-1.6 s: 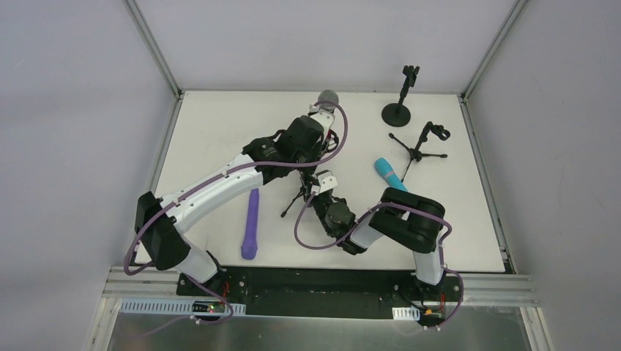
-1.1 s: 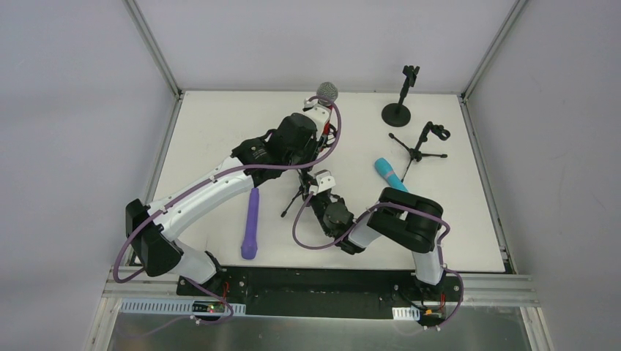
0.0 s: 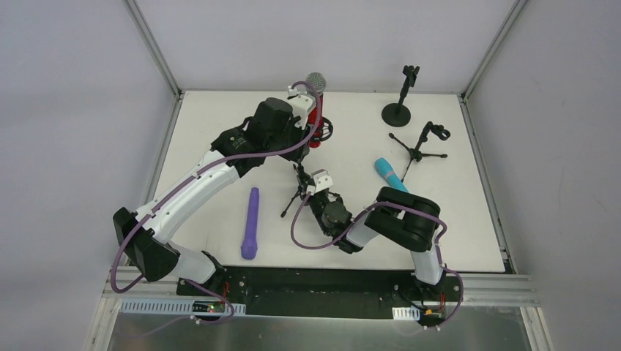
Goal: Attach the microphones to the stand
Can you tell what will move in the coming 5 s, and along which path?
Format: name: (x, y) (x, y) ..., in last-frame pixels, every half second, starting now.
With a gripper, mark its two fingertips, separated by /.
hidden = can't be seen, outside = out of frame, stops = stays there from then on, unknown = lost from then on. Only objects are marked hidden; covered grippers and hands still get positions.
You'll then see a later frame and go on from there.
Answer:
red microphone with grey head: (315, 110) (312, 103) (310, 101) (316, 100) (320, 99) (321, 92) (313, 87) (305, 84) (295, 80) (278, 73) (252, 67)
black tripod stand with ring mount: (306, 168) (303, 165) (303, 165) (307, 166) (310, 167) (306, 163) (295, 162) (287, 160) (281, 154) (272, 145) (258, 138)
robot's left gripper: (300, 145)/(309, 150) (296, 139)/(305, 144) (296, 139)/(306, 144) (301, 138)/(310, 143) (304, 134)/(313, 138) (303, 124)/(313, 128) (294, 114)/(304, 118) (291, 112)/(301, 116) (280, 109)/(291, 112) (268, 101)/(279, 103) (247, 94)/(258, 95)
robot's right gripper: (299, 174)/(303, 173) (298, 174)/(302, 173) (297, 174)/(301, 173) (295, 181)/(311, 174) (294, 182)/(320, 171) (305, 179)/(332, 170) (312, 176)/(339, 171) stops

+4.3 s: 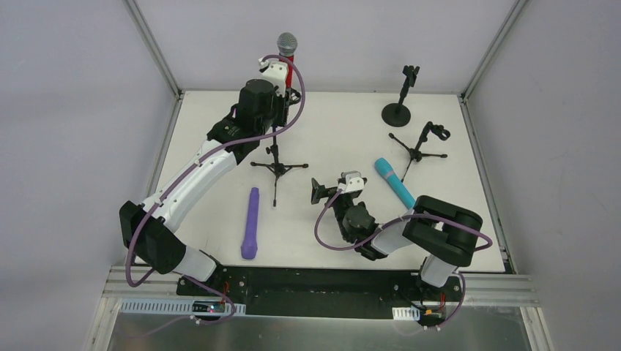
red microphone with grey head: (287, 76) (261, 69) (235, 62) (216, 60) (200, 59) (203, 67) (206, 74) hidden hidden hidden (223, 119)
black tripod stand with ring mount: (277, 147) (263, 140) (249, 133) (238, 130) (230, 127) (230, 130) (231, 133) (231, 138) stops
robot's left gripper: (273, 104)/(284, 107) (254, 96)/(265, 97) (233, 92)/(244, 91) (212, 90)/(223, 88) (207, 88)/(217, 84) (207, 87)/(217, 83) (213, 93)/(223, 89) (214, 112)/(238, 105) (208, 109)/(236, 101) (245, 106)/(276, 107) (277, 132)/(304, 134)

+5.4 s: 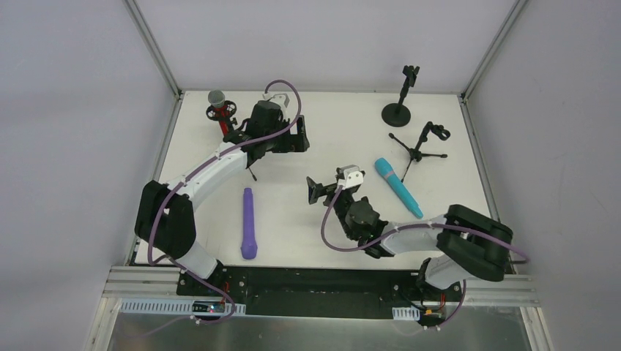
black tripod stand with clip: (419, 149) (419, 149) (419, 149) (419, 149) (419, 149) (419, 149) (418, 149) (417, 143) (386, 140) (348, 147) (319, 167)
turquoise microphone: (398, 187) (398, 187) (398, 187) (398, 187) (398, 187) (396, 188) (394, 190) (388, 193) (384, 197) (380, 200) (377, 202)
robot's left gripper: (283, 144)/(309, 144) (282, 148)/(308, 147) (281, 147)/(307, 146) (286, 147)/(311, 146) (287, 149)/(312, 148) (289, 150)/(314, 149) (290, 152)/(315, 151) (291, 152)/(315, 151) (289, 149)/(314, 149) (263, 128)/(293, 130) (251, 126)/(281, 128)
robot's right gripper: (308, 176)/(336, 168) (344, 158)/(370, 161) (400, 136)/(416, 154) (429, 134)/(428, 157) (443, 124)/(437, 142) (442, 117)/(435, 131) (435, 120)/(434, 123) (432, 111)/(431, 115) (413, 92)/(412, 96) (349, 113)/(349, 116) (316, 134)/(317, 137)

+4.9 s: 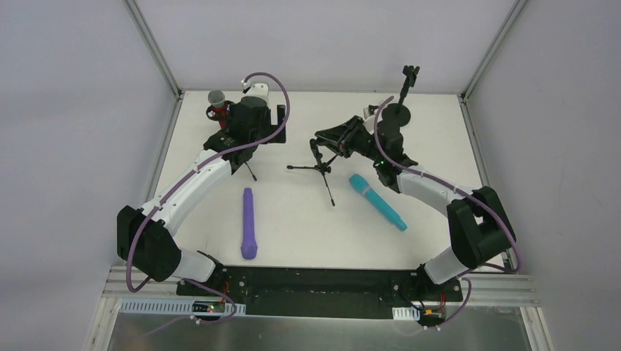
robot's left gripper: (251, 126)/(281, 128) (251, 126)/(281, 128) (251, 126)/(281, 129) (251, 127)/(282, 129) (257, 129)/(287, 131) (262, 133)/(291, 135) stops
robot's right gripper: (317, 133)/(318, 136) (316, 140)/(317, 143) (329, 133)/(328, 148) (345, 130)/(340, 149) (359, 137)/(361, 156) (371, 164)/(389, 178) (362, 187)/(387, 194) (359, 196)/(385, 198) (369, 199)/(378, 200) (367, 196)/(389, 201) (369, 194)/(386, 196)

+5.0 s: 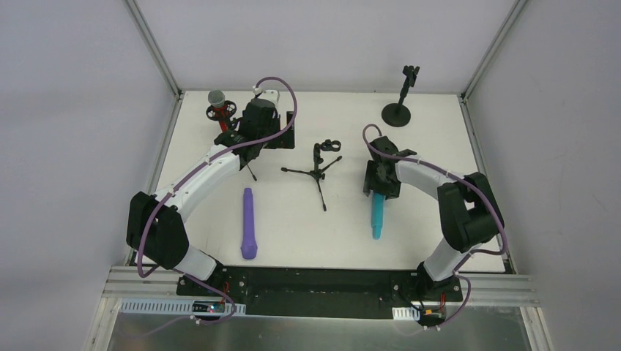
black tripod stand with clip: (315, 171) (315, 171) (315, 171) (315, 171) (315, 171) (315, 171) (322, 179) (332, 189) (336, 193) stops
turquoise microphone: (378, 203) (378, 198) (381, 180) (380, 163) (373, 159) (370, 161) (372, 160) (376, 159) (378, 154) (377, 145) (377, 136)
robot's left gripper: (264, 135)/(293, 138) (264, 135)/(293, 138) (264, 135)/(293, 138) (276, 137)/(302, 145) (303, 141)/(321, 157) (318, 147)/(329, 161) (330, 157)/(334, 164) (342, 171)/(346, 180) (338, 166)/(347, 187) (315, 134)/(331, 156) (308, 146)/(327, 156)
robot's right gripper: (369, 194)/(386, 196) (375, 193)/(383, 194) (375, 166)/(383, 168) (374, 151)/(382, 150) (364, 153)/(370, 148) (362, 154)/(369, 150) (363, 155)/(370, 151) (370, 154)/(377, 148) (369, 153)/(375, 147) (367, 146)/(374, 141) (370, 127)/(377, 123)

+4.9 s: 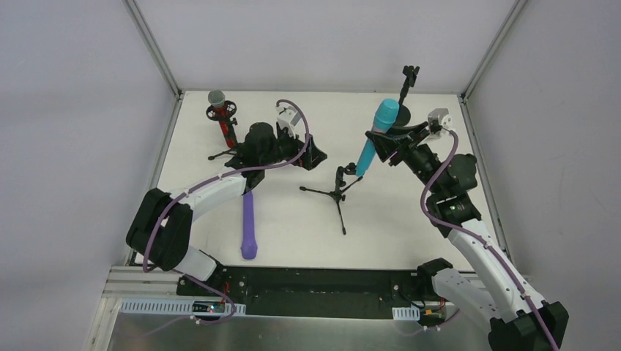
turquoise microphone: (376, 137) (376, 133) (374, 135) (370, 142) (369, 147) stops
robot's left gripper: (308, 144)/(327, 154) (309, 145)/(329, 154) (311, 148)/(330, 157) (313, 148)/(331, 158) (313, 149)/(331, 158) (313, 149)/(331, 158) (313, 149)/(331, 159) (312, 150)/(330, 160) (313, 147)/(331, 158) (316, 138)/(331, 157) (340, 162)/(346, 184)
robot's right gripper: (369, 130)/(376, 125) (368, 123)/(376, 120) (367, 127)/(375, 123) (362, 136)/(370, 131) (360, 141)/(368, 135) (362, 142)/(370, 137) (364, 142)/(371, 137) (365, 142)/(373, 137) (355, 162)/(376, 148) (362, 183)/(384, 169) (362, 202)/(382, 193)

